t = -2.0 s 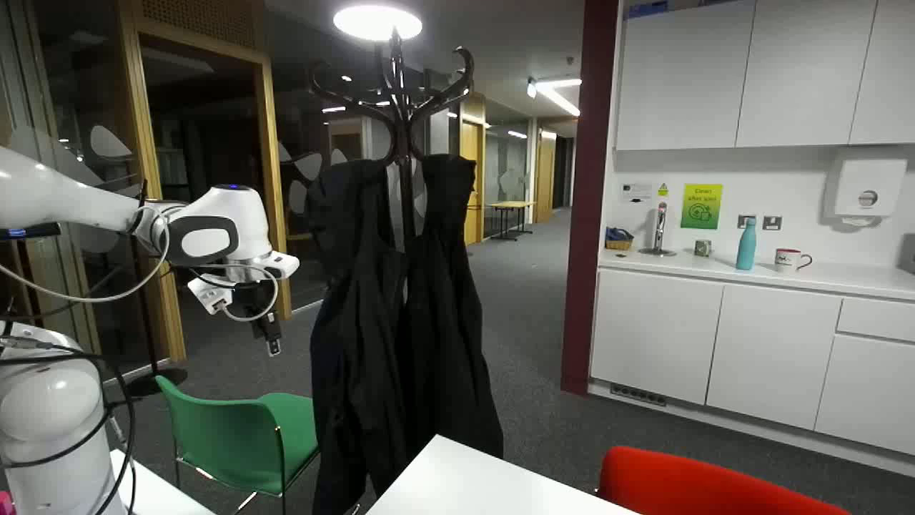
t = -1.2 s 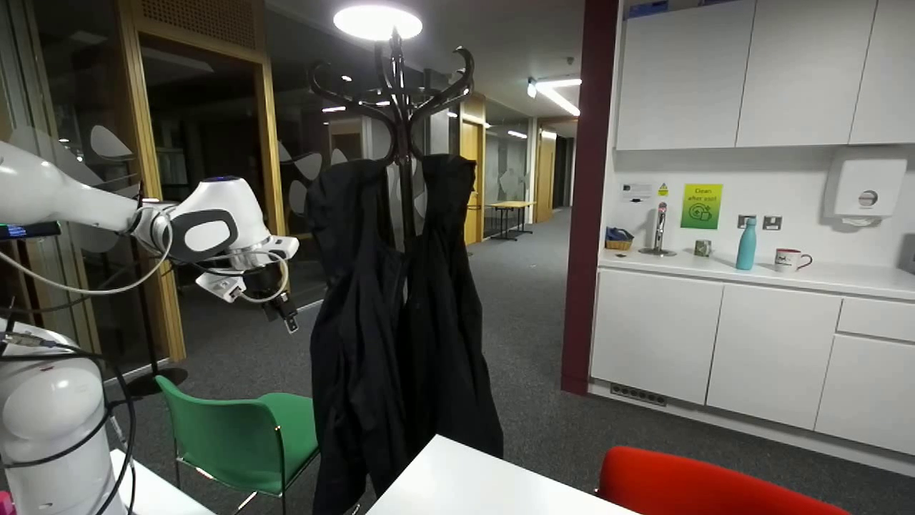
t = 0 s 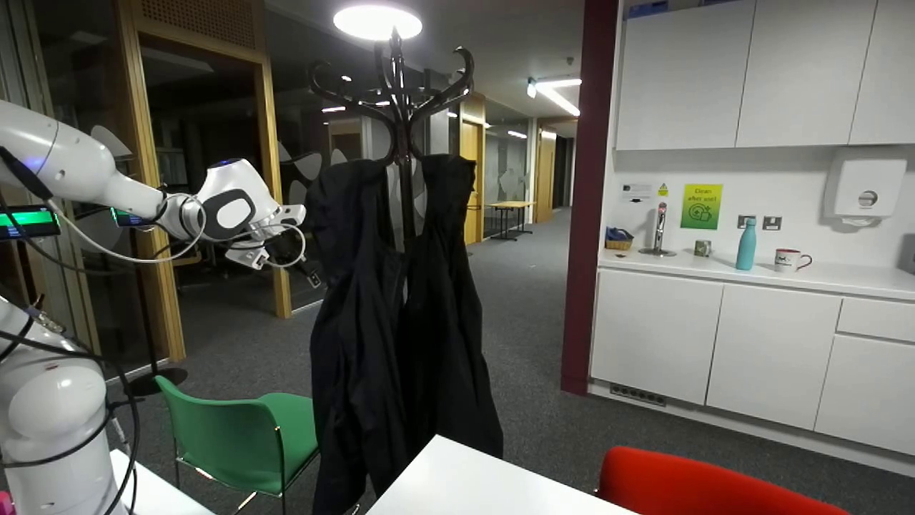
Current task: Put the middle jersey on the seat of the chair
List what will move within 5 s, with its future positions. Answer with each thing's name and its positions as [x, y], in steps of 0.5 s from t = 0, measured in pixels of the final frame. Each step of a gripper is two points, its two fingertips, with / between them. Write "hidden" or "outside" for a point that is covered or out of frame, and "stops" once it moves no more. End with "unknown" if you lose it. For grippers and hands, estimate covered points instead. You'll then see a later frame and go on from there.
black hooded jacket: [355, 345] [355, 345] [355, 345] [355, 345] [355, 345] [355, 345] [355, 345] [353, 344] [350, 344] [348, 343] [333, 346]
gripper: [318, 284]/[300, 278] [326, 259]/[311, 250] [312, 240]/[299, 233] [325, 225]/[311, 224] [321, 206]/[309, 202] [317, 201]/[309, 195] [319, 198]/[311, 194] [326, 200]/[322, 196] [324, 198]/[324, 198] [314, 181]/[314, 181] [301, 173]/[301, 173]

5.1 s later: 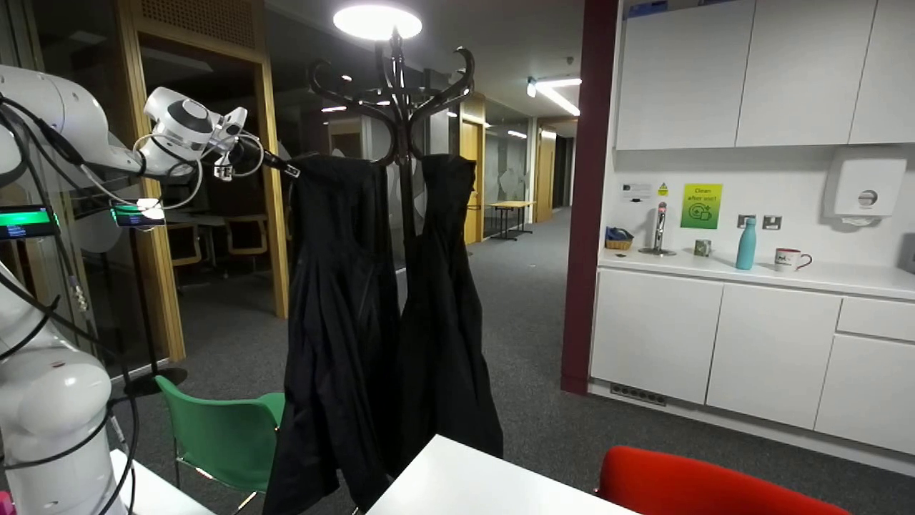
black hooded jacket: [330, 346] [305, 361] [297, 365] [290, 373] [282, 380] [271, 381] [258, 378] [255, 388] [264, 418] [307, 461] [307, 461]
gripper: [299, 173]/[298, 173] [275, 174]/[275, 174] [262, 178]/[261, 178] [240, 196]/[239, 196] [215, 210]/[214, 210] [173, 227]/[172, 227] [151, 235]/[151, 235] [136, 242]/[135, 242] [130, 239]/[118, 238] [135, 234]/[111, 230] [155, 222]/[134, 217]

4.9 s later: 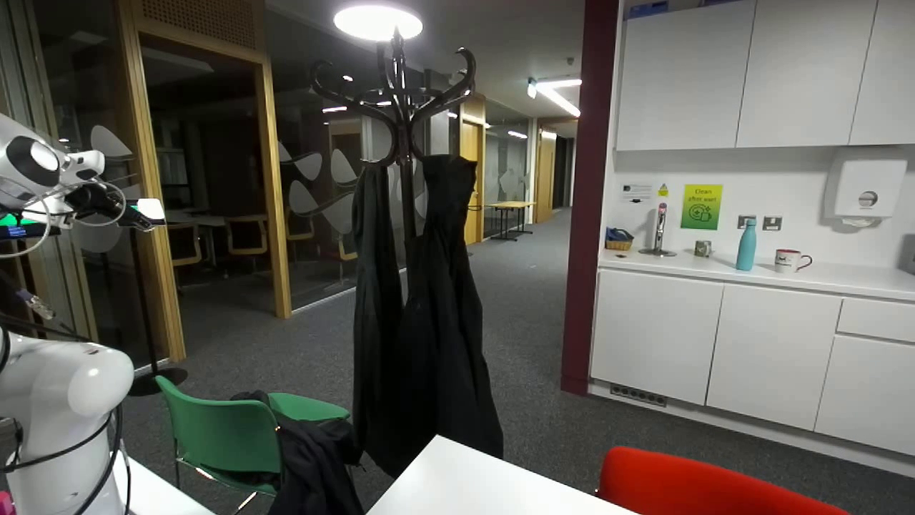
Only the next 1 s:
gripper: [150, 224]/[128, 220] [196, 212]/[179, 204] [258, 222]/[249, 212]

